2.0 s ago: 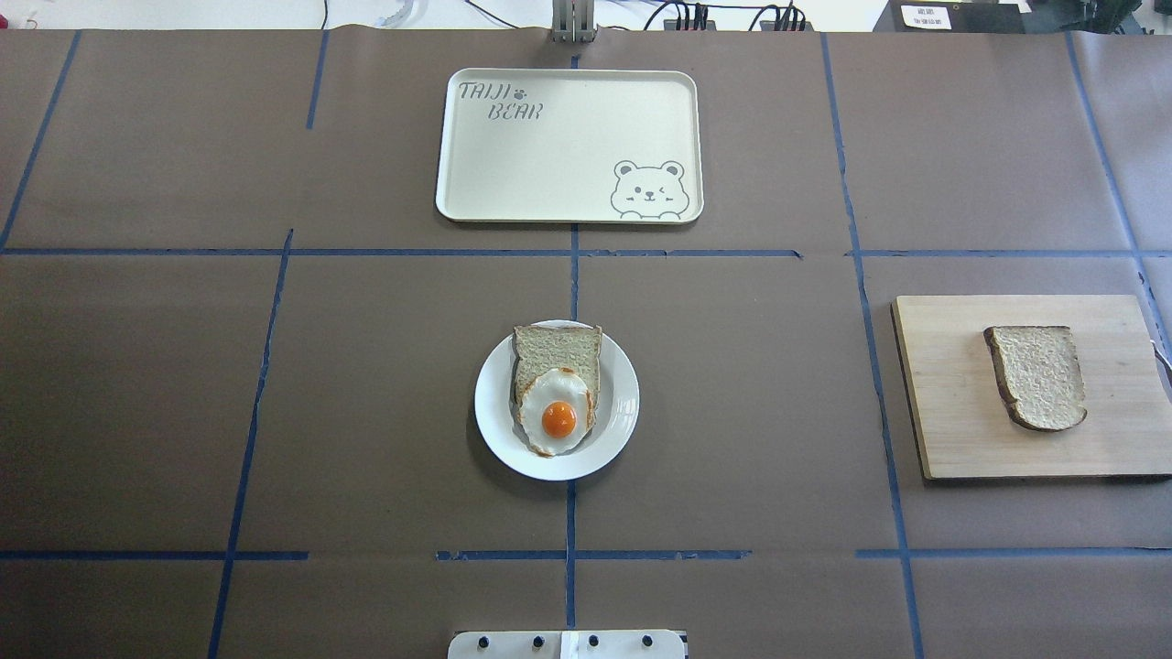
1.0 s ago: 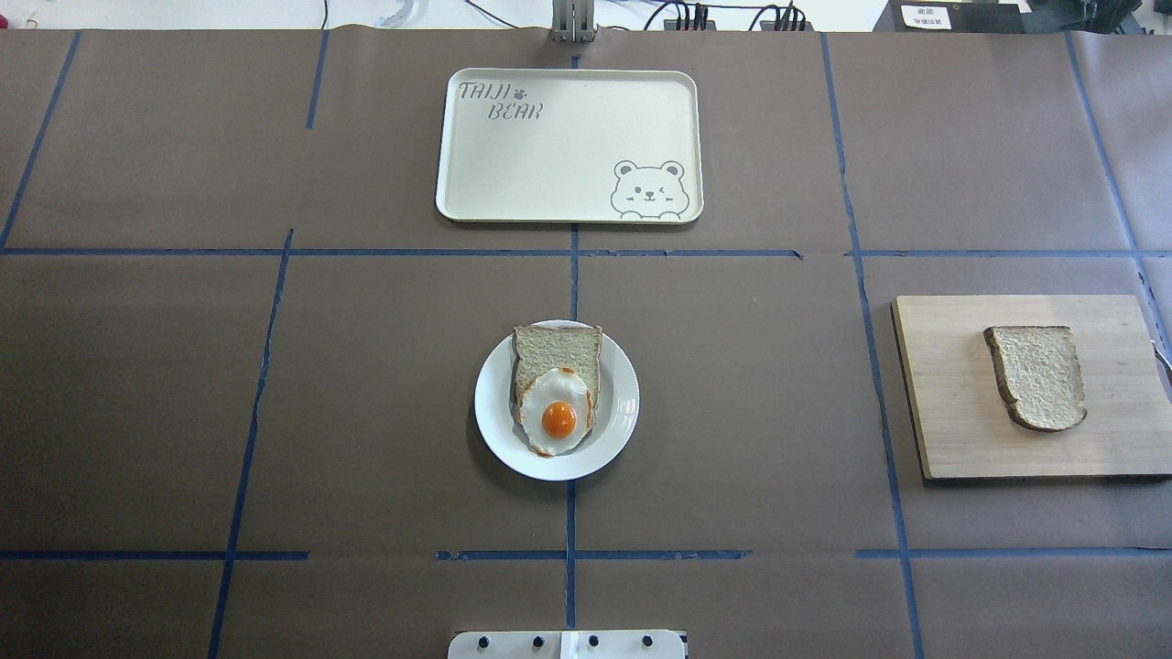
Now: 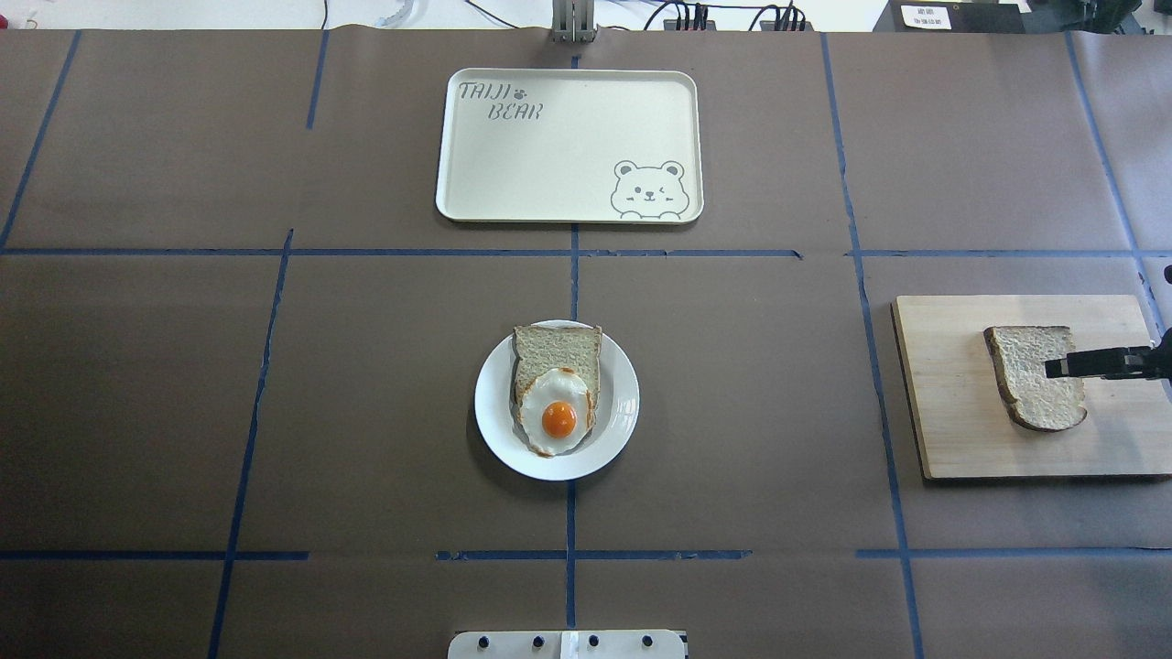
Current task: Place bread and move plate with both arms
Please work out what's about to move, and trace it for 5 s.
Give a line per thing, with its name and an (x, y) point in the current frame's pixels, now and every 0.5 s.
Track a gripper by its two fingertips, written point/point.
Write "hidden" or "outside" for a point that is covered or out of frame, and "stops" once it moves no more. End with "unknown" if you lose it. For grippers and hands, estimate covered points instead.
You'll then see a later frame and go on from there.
plain bread slice: (1037, 377) (1037, 377) (1037, 377) (1032, 376) (1025, 377) (969, 364) (863, 335) (758, 305) (643, 305) (561, 338) (545, 361)
robot's right gripper: (1047, 369)/(1098, 370) (1051, 390)/(1099, 391) (1047, 393)/(1088, 393) (1050, 395)/(1080, 395) (1062, 394)/(1065, 394) (1055, 391)/(1057, 391) (1011, 368)/(1012, 368) (865, 297)/(867, 297) (674, 307)/(676, 307) (590, 345)/(593, 346) (575, 373)/(577, 373)

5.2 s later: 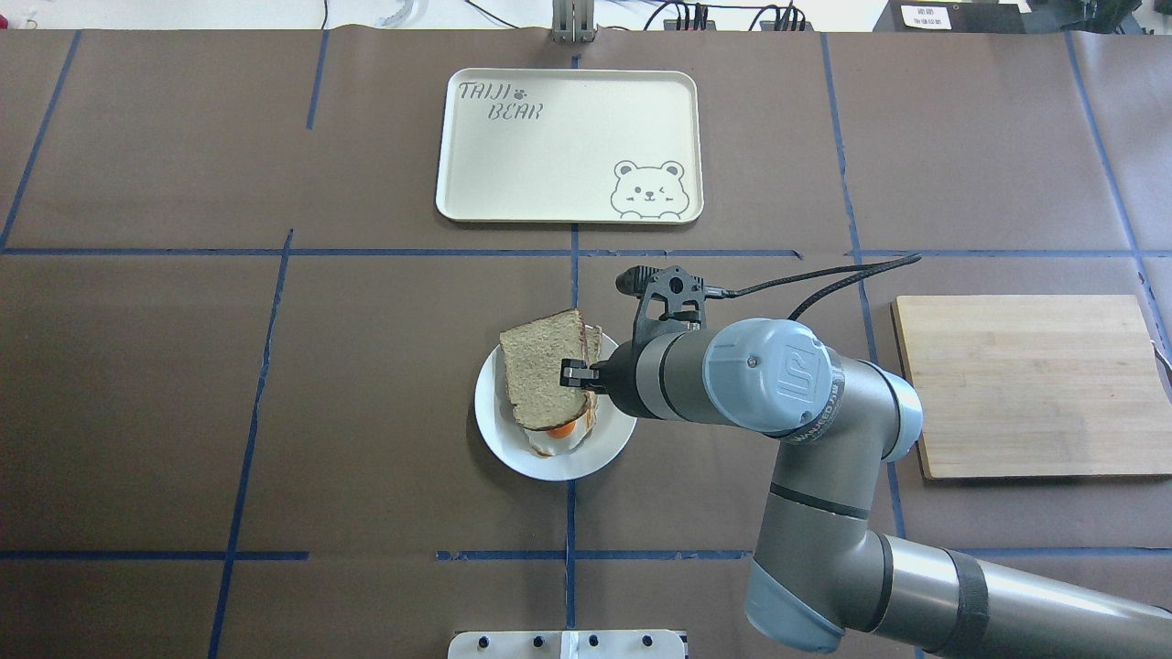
robot's left gripper: outside outside outside outside outside outside outside (164, 304)/(214, 288) (349, 352)/(393, 325) (449, 407)/(489, 381) (482, 417)/(508, 401)
robot's right gripper: (581, 380)/(583, 380) (590, 395)/(592, 395) (583, 392)/(612, 397) (648, 330)/(718, 338) (862, 265)/(931, 254) (1128, 293)/outside outside outside stops

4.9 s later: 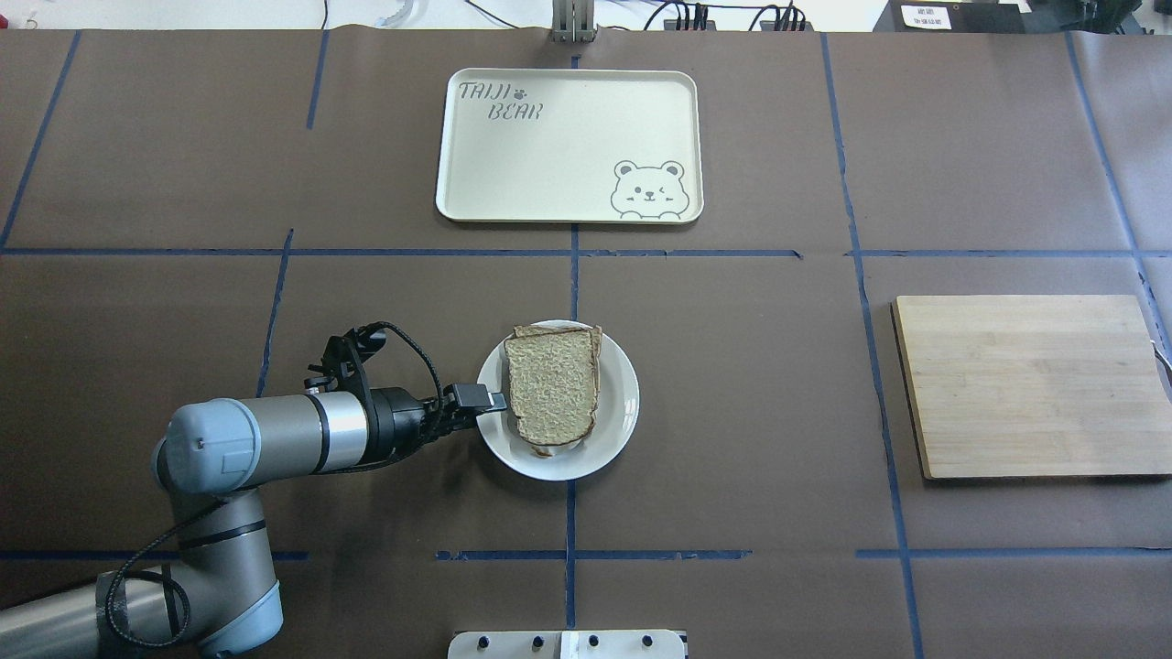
plain bread slice: (551, 386) (557, 384) (563, 376) (575, 333) (589, 217) (584, 127) (565, 122) stops
white round plate: (557, 401) (561, 399) (567, 391) (578, 349) (593, 236) (589, 144) (571, 139) stops
bread slice with fried egg: (557, 386) (561, 384) (567, 376) (577, 334) (589, 222) (584, 133) (565, 128) stops
robot's left gripper: (476, 416)/(506, 398) (503, 414)/(511, 409) (509, 411)/(513, 408) (520, 371)/(521, 369) (543, 252)/(544, 249) (550, 170)/(551, 168) (534, 168)/(535, 164) (517, 178)/(536, 141) (427, 208)/(465, 163) (232, 232)/(294, 225) outside/(51, 265)

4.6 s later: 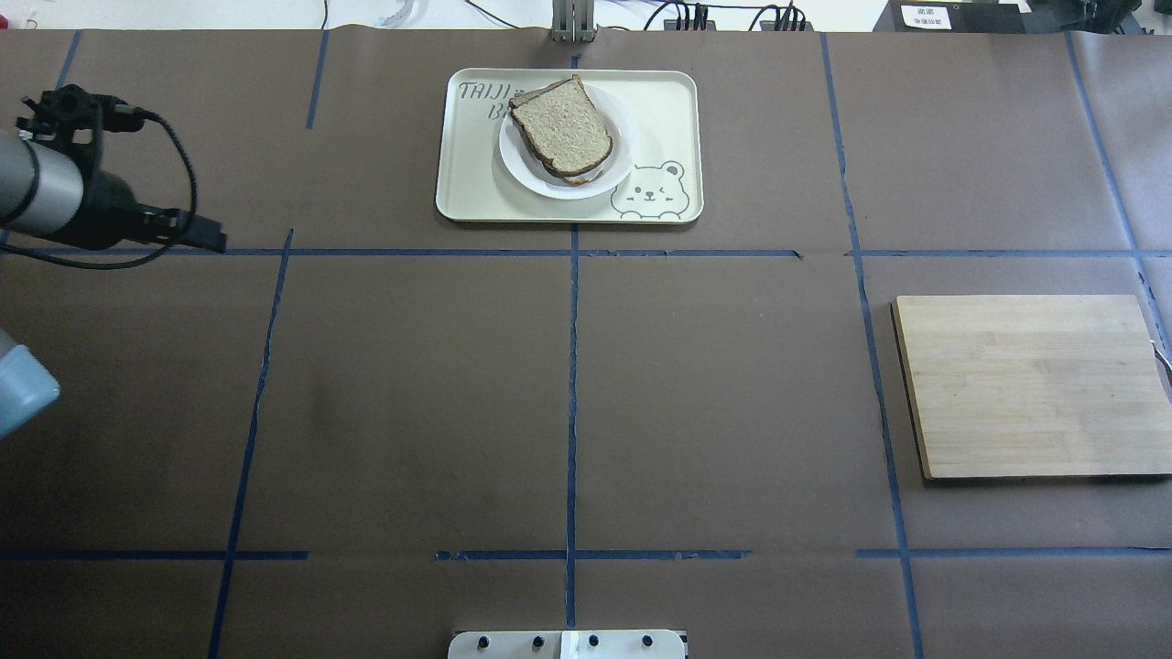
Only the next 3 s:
robot's left gripper: (160, 237)/(227, 243) outside outside outside stops

